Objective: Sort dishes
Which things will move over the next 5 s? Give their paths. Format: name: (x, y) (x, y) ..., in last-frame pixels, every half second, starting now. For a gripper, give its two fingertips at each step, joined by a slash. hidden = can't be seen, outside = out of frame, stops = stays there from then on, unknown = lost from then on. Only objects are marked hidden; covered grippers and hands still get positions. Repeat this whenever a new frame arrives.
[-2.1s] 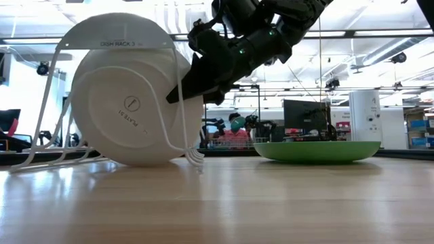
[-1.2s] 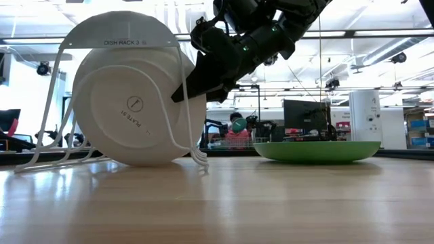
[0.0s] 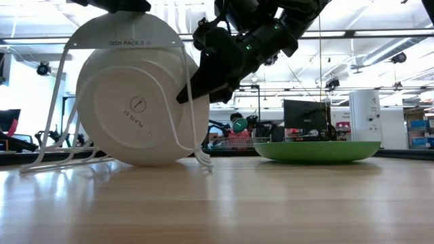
green plate: (317, 150) (317, 150) (317, 150) (317, 150) (317, 150) (317, 150) (317, 150) (313, 150) (312, 113) (311, 68) (300, 38)
robot's left gripper: (150, 9)/(150, 9) (149, 11)/(149, 11) (149, 11)/(150, 11) (152, 0)/(152, 0) outside outside outside outside outside outside outside
robot's right gripper: (182, 103)/(184, 110) (187, 107)/(190, 112) (200, 118)/(203, 125) (215, 122)/(217, 129) (260, 114)/(258, 118) (321, 121)/(309, 123) (335, 160)/(327, 156) (325, 167)/(322, 164) (313, 121)/(313, 121) (325, 23)/(325, 24) outside

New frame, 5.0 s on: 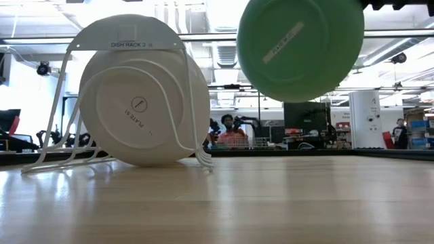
green plate: (300, 38) (292, 2) (294, 0) (288, 0) (277, 0) (268, 1) (264, 7) stops
robot's left gripper: outside outside outside (163, 21)/(163, 21) (162, 47)/(162, 47) (161, 54)/(161, 54) (163, 61)/(163, 61) (164, 62)/(164, 62) (168, 42)/(168, 42) (180, 32)/(180, 32) (157, 88)/(157, 88)

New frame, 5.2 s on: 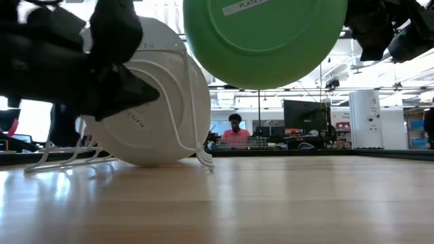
green plate: (265, 9) (265, 9) (265, 9) (266, 11) (268, 20) (270, 30) (255, 8) (230, 0) (208, 0) (195, 0) (188, 0)
white plate labelled 51: (140, 106) (140, 106) (140, 106) (139, 106) (134, 106) (129, 106) stops
robot's left gripper: (157, 94)/(157, 94) (170, 108)/(175, 101) (169, 112)/(181, 98) (175, 109)/(176, 108) (176, 108)/(176, 108) (178, 110)/(178, 109) (181, 112)/(182, 111) (180, 110)/(181, 109) (179, 109)/(179, 109) (179, 111)/(180, 111) (180, 113)/(180, 112)

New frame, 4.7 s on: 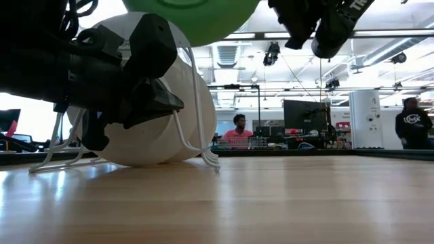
green plate: (191, 0) (186, 0) (183, 0) (188, 0) (202, 0) (216, 0) (220, 0) (221, 0) (222, 0) (221, 0) (231, 0)
white wire dish rack: (133, 97) (134, 97) (136, 96) (138, 95) (138, 95) (140, 93) (140, 93) (144, 94) stops
cream plate: (159, 107) (160, 107) (162, 106) (164, 106) (164, 106) (169, 104) stops
robot's left gripper: (180, 112)/(180, 112) (180, 113)/(180, 112) (182, 109)/(184, 107) (185, 107)/(190, 101) (181, 101)/(190, 91) (175, 81)/(188, 56) (168, 96)/(184, 68) (149, 138)/(169, 105) (133, 103)/(153, 50) outside outside

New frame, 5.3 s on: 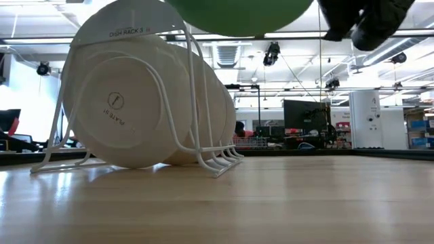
green plate: (238, 0) (266, 11) (284, 41) (281, 54) (268, 63) (260, 62) (257, 61) (256, 61) (256, 62) (252, 56) (251, 58)
white wire dish rack: (144, 94) (144, 94) (144, 94) (144, 94) (142, 94) (139, 94) (138, 94) stops
cream plate: (170, 105) (170, 105) (170, 105) (170, 105) (168, 105) (166, 105) (164, 105) (161, 105) stops
robot's left gripper: outside outside (152, 4)/(163, 3) (152, 2)/(162, 3) (139, 25)/(149, 25) (125, 28)/(137, 25) (103, 36)/(116, 32) (118, 24)/(131, 20) (95, 9)/(105, 1) (30, 41)/(44, 38) (28, 71)/(43, 71)

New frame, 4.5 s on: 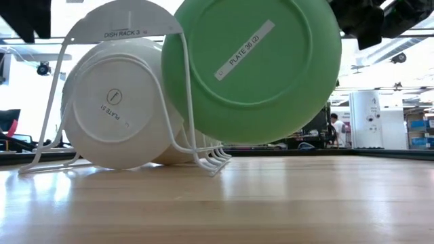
green plate: (252, 56) (251, 58) (252, 55) (252, 57) (255, 68) (255, 68) (254, 68) (255, 60) (251, 59) (245, 61) (239, 62)
white plate labelled 51: (124, 103) (124, 103) (126, 103) (127, 103) (128, 104) (128, 104) (128, 104) (128, 104) (132, 104) (136, 103) (141, 103)
white wire dish rack: (134, 94) (134, 94) (136, 94) (137, 95) (139, 95) (139, 95) (139, 95) (139, 95) (143, 95) (147, 94) (152, 94)
cream plate: (160, 105) (160, 105) (162, 105) (163, 105) (163, 105) (163, 105) (163, 105) (164, 105) (167, 105) (172, 105) (176, 105)
robot's left gripper: (30, 41)/(44, 38) (28, 71)/(43, 71) (43, 73)/(58, 73) (61, 72)/(77, 70) (62, 34)/(78, 29) (47, 27)/(62, 20) (30, 56)/(31, 56) (63, 78)/(63, 78) (69, 85)/(69, 85) (71, 87)/(71, 87) (71, 88)/(71, 88)

